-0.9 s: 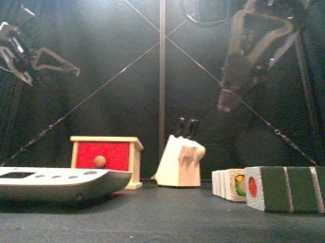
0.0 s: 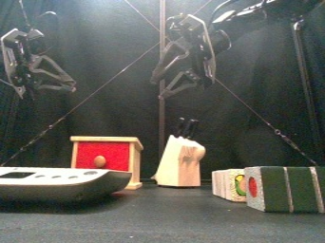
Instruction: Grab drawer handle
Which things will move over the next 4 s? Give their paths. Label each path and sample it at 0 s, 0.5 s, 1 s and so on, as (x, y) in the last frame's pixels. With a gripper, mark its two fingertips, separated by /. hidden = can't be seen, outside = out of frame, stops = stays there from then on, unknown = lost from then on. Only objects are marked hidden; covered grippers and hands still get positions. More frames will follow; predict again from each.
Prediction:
left gripper: (76, 83)/(74, 90) (76, 84)/(75, 94) (82, 96)/(80, 106) (85, 108)/(79, 118) (89, 122)/(79, 136) (95, 129)/(81, 145) (100, 136)/(86, 151) (106, 145)/(93, 161) (110, 153)/(95, 168)
right gripper: (153, 82)/(160, 98) (150, 87)/(153, 95) (142, 103)/(144, 105) (124, 114)/(126, 116) (121, 121)/(123, 123) (118, 128)/(120, 130) (117, 132)/(120, 134) (119, 136)/(122, 137) (119, 137)/(122, 138)

